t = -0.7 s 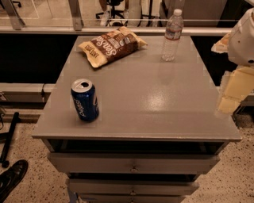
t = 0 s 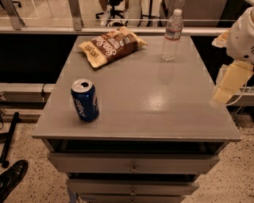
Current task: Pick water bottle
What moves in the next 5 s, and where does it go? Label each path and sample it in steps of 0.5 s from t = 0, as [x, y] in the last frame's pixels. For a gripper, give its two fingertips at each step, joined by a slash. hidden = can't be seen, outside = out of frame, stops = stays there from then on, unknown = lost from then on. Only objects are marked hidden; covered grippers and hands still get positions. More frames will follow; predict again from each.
robot gripper: [215, 104]/[213, 44] [206, 82]/[210, 26] [198, 68]/[207, 17] [190, 58]/[203, 11] [182, 48]/[199, 6] [182, 47]/[201, 6] [182, 45]/[204, 7] [179, 43]/[204, 8] [172, 44]/[198, 13] [167, 45]/[191, 18] [163, 39]/[180, 22]

